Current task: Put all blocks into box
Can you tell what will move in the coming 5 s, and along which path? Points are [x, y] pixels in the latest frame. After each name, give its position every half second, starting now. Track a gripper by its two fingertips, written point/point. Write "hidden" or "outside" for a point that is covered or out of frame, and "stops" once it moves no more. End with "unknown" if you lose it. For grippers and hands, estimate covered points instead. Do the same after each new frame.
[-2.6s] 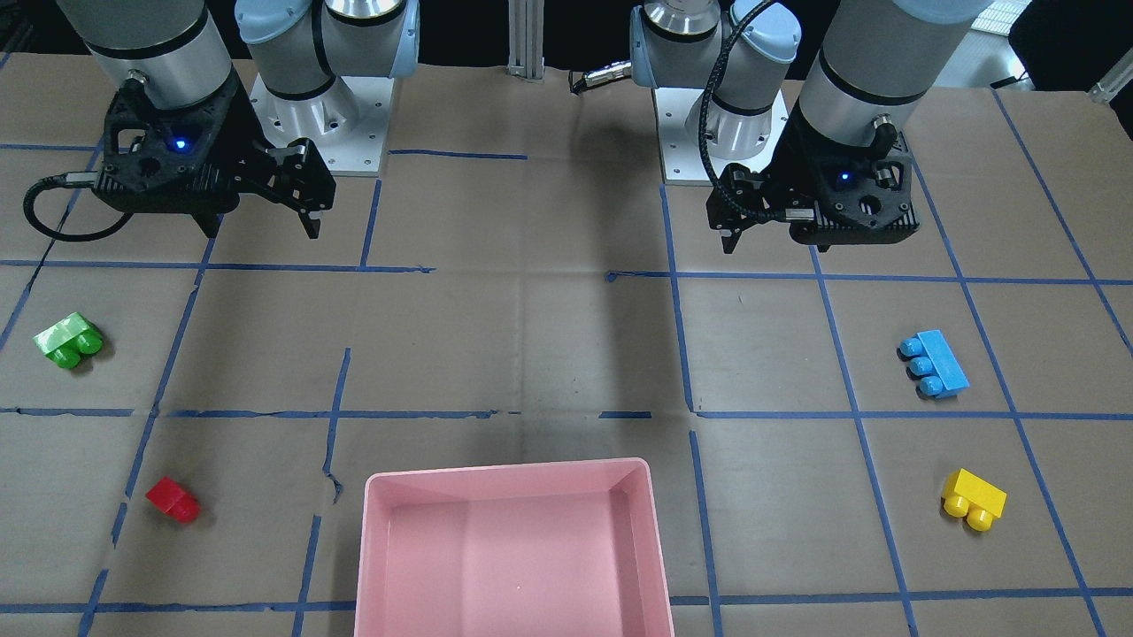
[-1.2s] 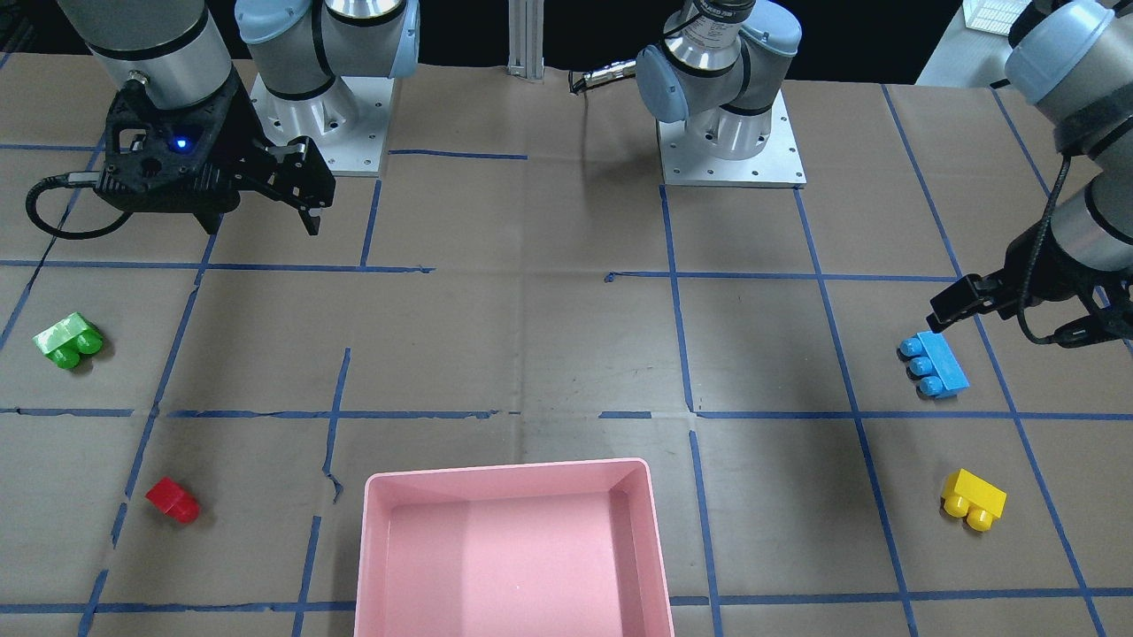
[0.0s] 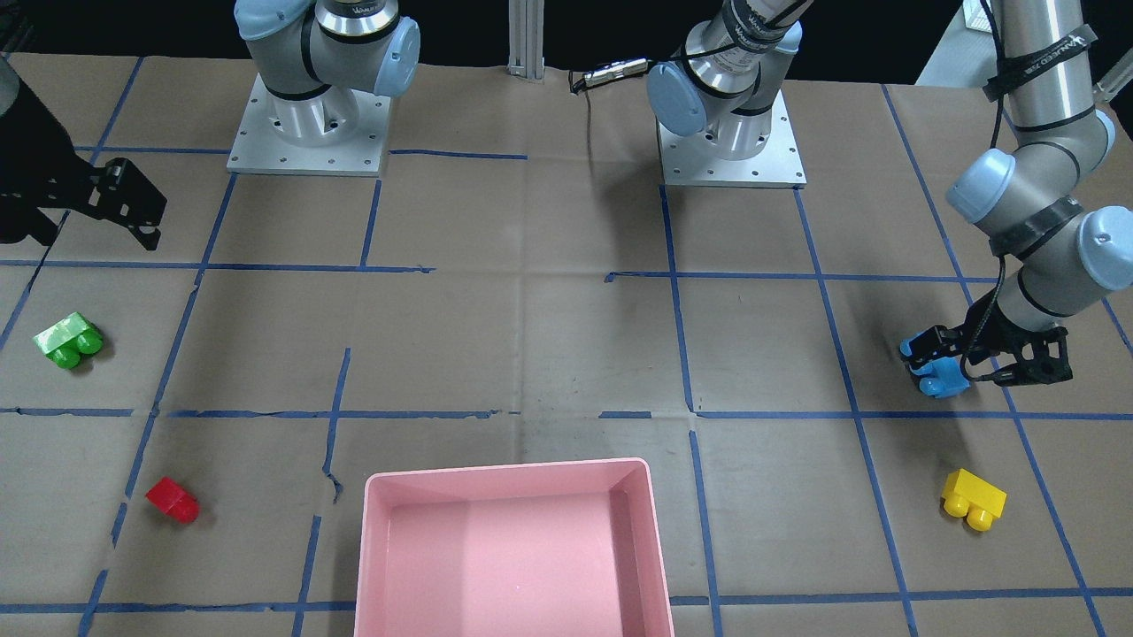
blue block: [933, 363] [939, 363] [960, 367] [990, 373] [835, 459] [667, 551] [634, 566] [620, 572] stops
robot's left gripper: [961, 364]/[908, 368] [948, 366]/[915, 369] [950, 367]/[941, 367] [962, 378]/[951, 377] [870, 459]/[856, 458] [641, 543]/[627, 542] [603, 553]/[567, 550] [749, 513]/[662, 505] [945, 459]/[868, 451] [1030, 463]/[968, 479] [1027, 479]/[991, 523]
robot's right gripper: [131, 247]/[34, 245] [71, 257]/outside [20, 275]/outside [3, 284]/outside outside [14, 295]/outside [65, 317]/[2, 363] [93, 325]/[37, 369] [101, 321]/[47, 365] [91, 322]/[37, 364] [76, 326]/[33, 357]

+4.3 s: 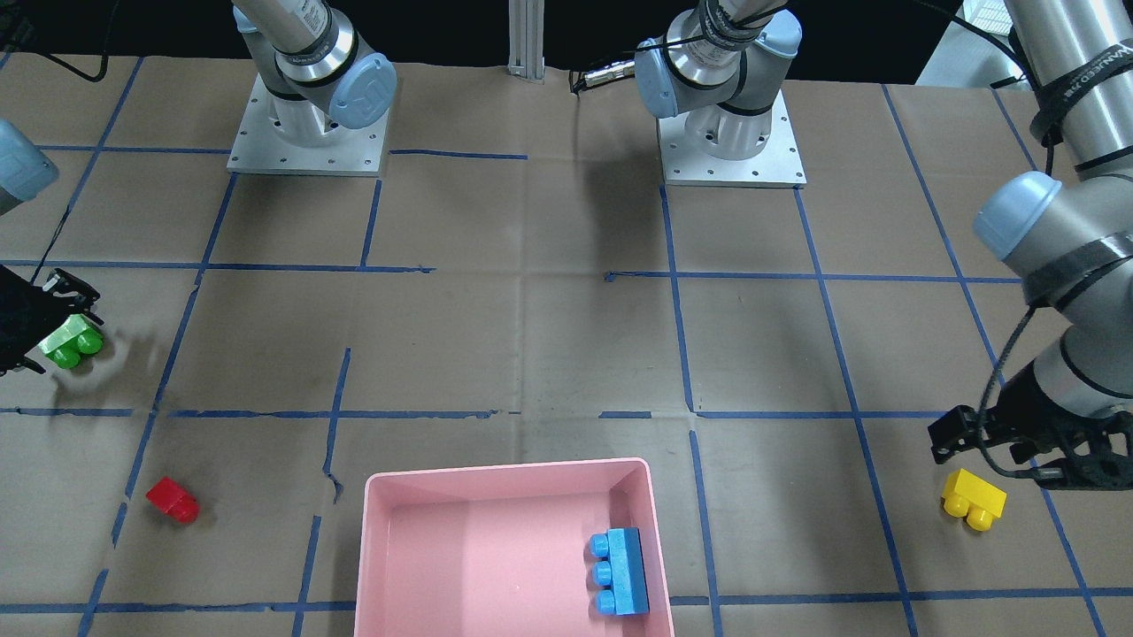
green block: [69, 340] [58, 348] [47, 357] [77, 376] [213, 423] [348, 471] [453, 512] [516, 541] [513, 540] [507, 536] [502, 533]
yellow block: [974, 499] [974, 499] [974, 499] [976, 499] [983, 498] [990, 498] [899, 510] [742, 531] [640, 544] [571, 555] [552, 556]
robot's left gripper: [1005, 458]/[933, 458] [1034, 472]/[985, 504] [1008, 479]/[980, 528] [980, 474]/[952, 521] [974, 479]/[951, 514] [986, 484]/[962, 511] [914, 512]/[869, 527] [749, 519]/[697, 518] [621, 524]/[571, 517] [630, 526]/[553, 516] [697, 440]/[615, 435]
robot's right gripper: [96, 322]/[40, 365] [86, 326]/[44, 358] [58, 329]/[8, 359] [102, 366]/[39, 393] [231, 409]/[165, 431] [425, 476]/[363, 488] [503, 515]/[444, 524] [464, 556]/[381, 570] [315, 561]/[224, 582] [166, 532]/[76, 571] [183, 481]/[114, 531]

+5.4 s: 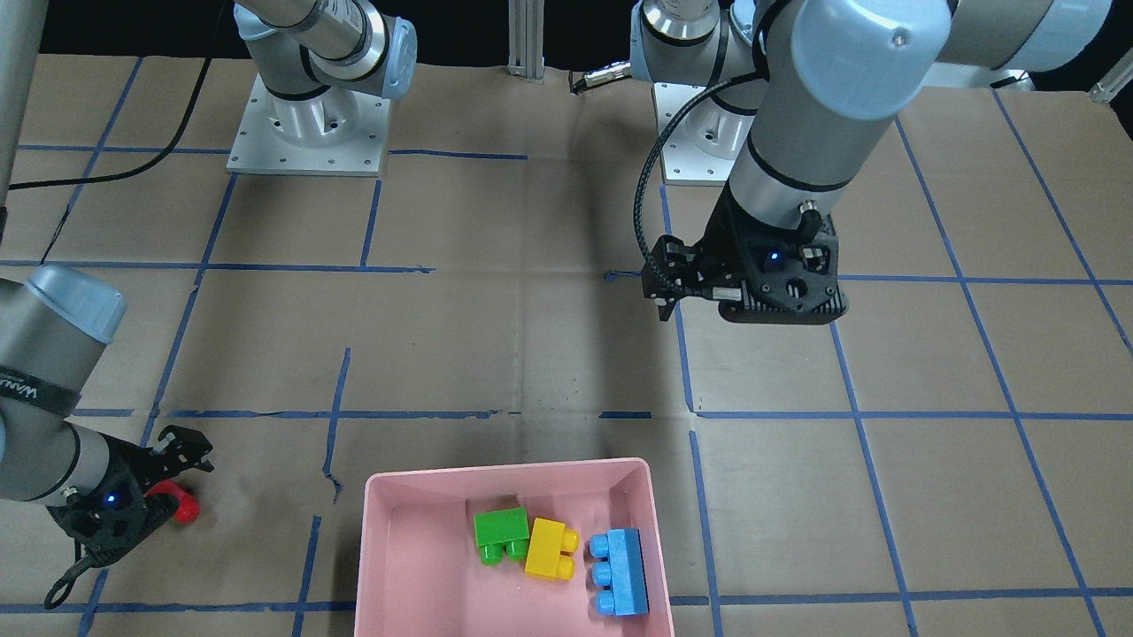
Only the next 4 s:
red block: [172, 501] [168, 506] [202, 521] [257, 540] [329, 560] [413, 580] [496, 599] [506, 608] [506, 614]
robot's left gripper: [751, 316]/[667, 315] [790, 244]/[707, 245] [799, 228]/[717, 230] [802, 222]/[719, 225] stops
robot's right gripper: [207, 467]/[146, 516] [193, 484]/[150, 518] [162, 503]/[134, 522] [217, 526]/[184, 544] [422, 530]/[390, 542] [518, 525]/[484, 535] [521, 525]/[439, 546] [381, 467]/[288, 476] [311, 313]/[216, 315]

